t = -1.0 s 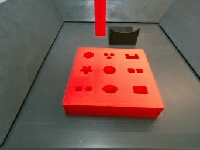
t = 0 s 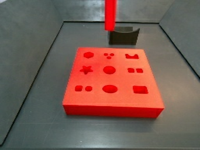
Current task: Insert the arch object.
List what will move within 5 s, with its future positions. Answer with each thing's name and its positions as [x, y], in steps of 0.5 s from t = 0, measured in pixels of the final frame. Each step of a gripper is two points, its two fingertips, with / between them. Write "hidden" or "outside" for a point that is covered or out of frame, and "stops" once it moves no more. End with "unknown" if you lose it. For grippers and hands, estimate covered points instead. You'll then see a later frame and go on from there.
red arch peg: [110, 11] [114, 9] [119, 10] [127, 13] [132, 16] [137, 19] [141, 23] [141, 25] [140, 28] [137, 35] [136, 38]
gripper: outside outside outside outside outside [146, 2]/outside [146, 9]/[144, 5] [146, 12]/[143, 8] [147, 18]/[143, 13] [141, 23]/[138, 18] [138, 33]/[136, 28]

